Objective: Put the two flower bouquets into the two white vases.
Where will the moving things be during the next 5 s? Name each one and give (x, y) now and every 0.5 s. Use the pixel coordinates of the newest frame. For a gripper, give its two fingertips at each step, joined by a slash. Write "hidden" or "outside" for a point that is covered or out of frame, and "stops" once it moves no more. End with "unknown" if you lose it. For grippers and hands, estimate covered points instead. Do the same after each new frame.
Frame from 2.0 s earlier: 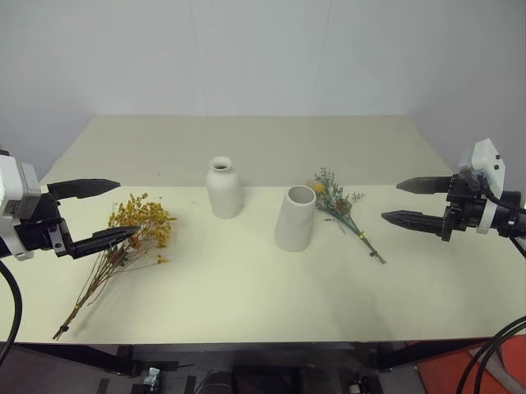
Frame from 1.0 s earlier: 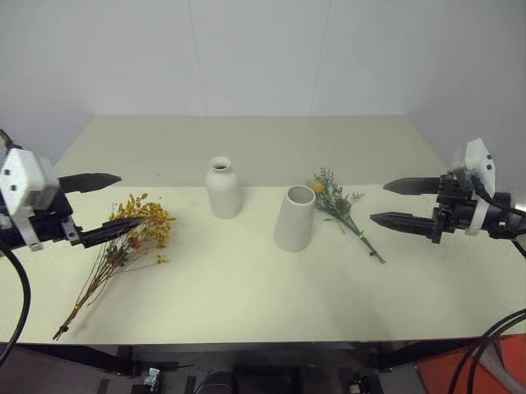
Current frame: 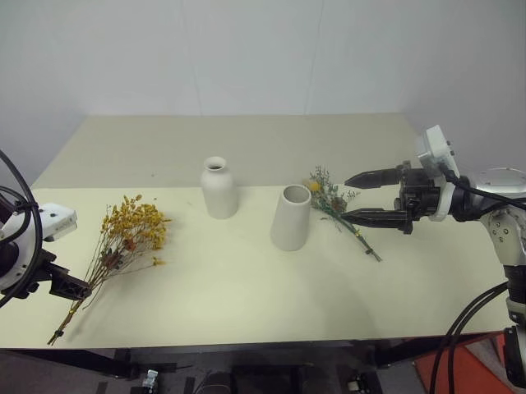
yellow dried flower bouquet: (119, 250) (123, 247) (125, 243) (125, 224) (123, 187) (121, 150) (140, 72) (180, 56) (192, 34) (199, 39) (205, 52)
left gripper: (59, 273)/(90, 291) (78, 271)/(108, 287) (96, 266)/(115, 277) (106, 252)/(113, 257) (106, 220)/(113, 223) (107, 187)/(114, 190) (145, 125)/(150, 126) (195, 102)/(199, 104) (216, 74)/(219, 76) (221, 75)/(224, 78) (225, 88)/(228, 91)
right gripper: (344, 183)/(340, 216) (343, 184)/(339, 218) (344, 184)/(339, 218) (346, 182)/(340, 216) (348, 181)/(341, 215) (349, 181)/(342, 214) (350, 181)/(343, 215) (313, 161)/(303, 195) (298, 159)/(288, 194) (294, 155)/(281, 186) (289, 152)/(272, 177)

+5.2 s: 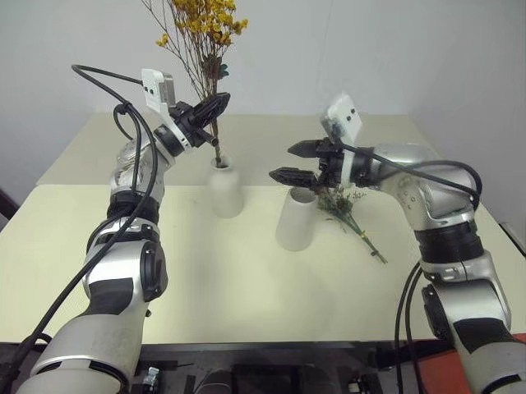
yellow dried flower bouquet: (207, 57) (207, 57) (208, 59) (213, 69) (210, 81) (207, 88) (207, 97) (210, 109) (214, 121) (213, 126) (207, 126)
left gripper: (227, 94)/(230, 96) (228, 92)/(231, 95) (228, 94)/(231, 97) (229, 102)/(232, 104) (225, 112)/(228, 114) (215, 115)/(237, 123) (208, 124)/(238, 137) (204, 140)/(230, 160) (200, 156)/(222, 183) (227, 156)/(245, 185) (274, 157)/(291, 183)
right gripper: (288, 150)/(269, 174) (276, 148)/(257, 170) (268, 150)/(249, 171) (266, 151)/(247, 171) (265, 152)/(245, 172) (264, 152)/(244, 172) (265, 153)/(246, 173) (270, 153)/(252, 174) (276, 153)/(258, 176) (300, 163)/(284, 187) (333, 185)/(318, 205)

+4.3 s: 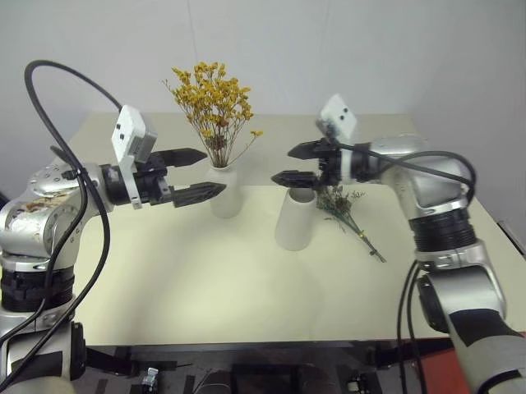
yellow dried flower bouquet: (215, 126) (210, 126) (204, 126) stops
green bouquet with pine cone: (343, 209) (339, 208) (336, 207) (332, 207) (324, 203) (324, 172) (348, 64) (325, 64) (313, 82) (299, 102) (309, 131)
left gripper: (208, 155)/(227, 185) (255, 156)/(273, 183) (302, 158)/(319, 181) (293, 161)/(310, 185) (285, 162)/(303, 187) (278, 162)/(295, 187) (266, 159)/(281, 185) (262, 159)/(276, 185) (263, 160)/(276, 187) stops
right gripper: (287, 154)/(270, 179) (320, 176)/(305, 198) (353, 199)/(339, 217) (347, 209)/(335, 226) (337, 220)/(334, 225) (340, 191)/(338, 194) (341, 109)/(338, 112) (308, 110)/(304, 111) (297, 130)/(292, 131) (290, 153)/(285, 154) (302, 164)/(282, 171)

